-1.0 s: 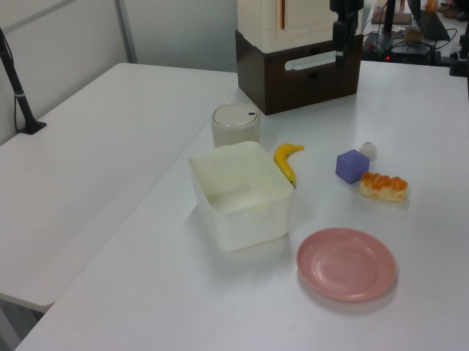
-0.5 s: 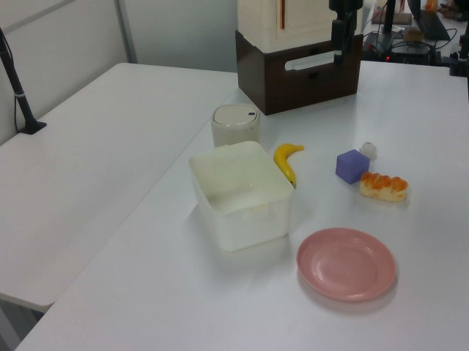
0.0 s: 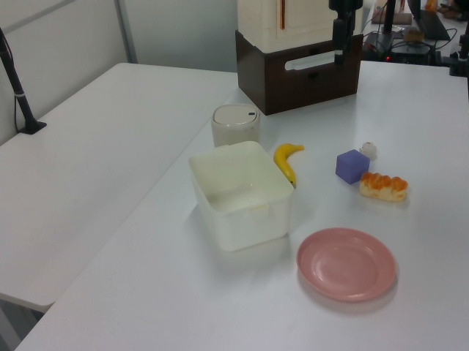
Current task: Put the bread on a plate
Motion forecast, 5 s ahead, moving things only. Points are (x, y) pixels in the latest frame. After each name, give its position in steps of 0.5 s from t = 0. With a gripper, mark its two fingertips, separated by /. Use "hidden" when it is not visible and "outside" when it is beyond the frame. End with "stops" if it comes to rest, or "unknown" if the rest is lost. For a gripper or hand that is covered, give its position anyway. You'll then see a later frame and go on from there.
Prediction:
toy bread roll: (383, 187) (383, 187) (383, 187) (383, 187) (383, 187) (383, 187) (383, 187) (383, 190) (372, 181) (356, 163) (361, 237)
gripper: (346, 53)/(339, 65) (347, 52)/(338, 64) (347, 52)/(338, 64) (347, 54)/(338, 66) (356, 88)/(351, 101) (390, 126)/(388, 142) (388, 156)/(382, 176) (380, 187)/(373, 208) (366, 180)/(365, 184) (345, 172)/(345, 172) (357, 219)/(348, 238)

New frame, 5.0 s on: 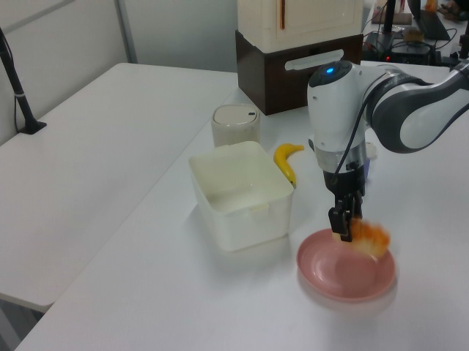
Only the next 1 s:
toy bread roll: (361, 236) (345, 250) (344, 251)
gripper: (356, 220)/(349, 237) (349, 193)/(336, 218) (341, 103)/(328, 120)

